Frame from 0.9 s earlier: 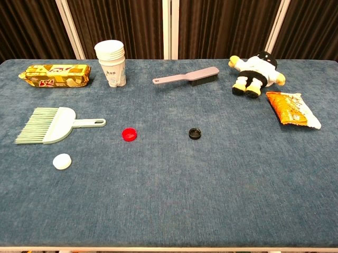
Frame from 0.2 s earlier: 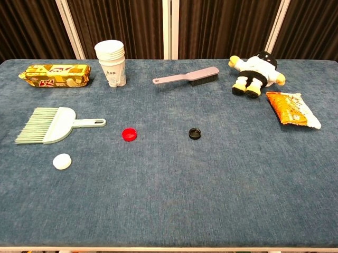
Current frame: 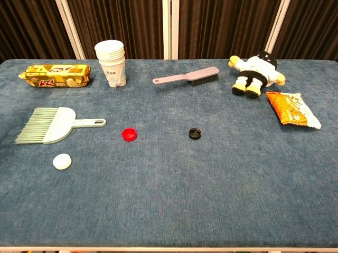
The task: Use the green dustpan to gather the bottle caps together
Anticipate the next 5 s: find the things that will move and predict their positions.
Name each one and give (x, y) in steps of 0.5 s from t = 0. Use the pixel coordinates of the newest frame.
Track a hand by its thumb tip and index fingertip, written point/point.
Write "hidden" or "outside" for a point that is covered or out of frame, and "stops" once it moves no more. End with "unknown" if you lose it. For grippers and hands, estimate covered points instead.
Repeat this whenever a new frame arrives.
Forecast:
green dustpan brush: (55, 125) (55, 125) (55, 125) (55, 125) (56, 127) (55, 119) (32, 117) (48, 136) (84, 138) (119, 117) (95, 110)
white bottle cap: (62, 161) (62, 161) (62, 161) (62, 161) (62, 161) (62, 161) (62, 161) (62, 161) (67, 160) (88, 163) (93, 165)
five-fingered robot hand: outside (59, 103)/(73, 85) (76, 123)/(89, 107) (78, 128)/(90, 115) (82, 129)/(91, 118) (82, 118)/(90, 105) (54, 106)/(60, 91) (69, 120)/(73, 104) (107, 123)/(108, 108) (141, 103)/(143, 88) (116, 92)/(117, 77)

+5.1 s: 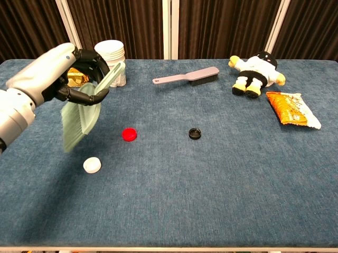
green dustpan brush: (87, 109) (92, 128) (96, 137) (109, 133) (139, 117) (144, 104) (145, 105) (180, 112) (187, 103) (119, 97) (65, 123)
white bottle cap: (92, 165) (92, 166) (92, 166) hidden hidden (148, 134) (148, 134) hidden (184, 134) stops
red bottle cap: (129, 134) (129, 134) (129, 134) (129, 134) hidden (145, 124) (145, 124) hidden hidden (189, 123) (189, 123)
five-fingered robot hand: (108, 91)/(108, 75) (110, 105)/(109, 89) (112, 114)/(110, 98) (126, 111)/(125, 96) (158, 97)/(156, 83) (163, 84)/(160, 70) (164, 86)/(163, 72) (200, 93)/(200, 79) (208, 84)/(207, 69) (140, 83)/(142, 67) (71, 106)/(80, 79)

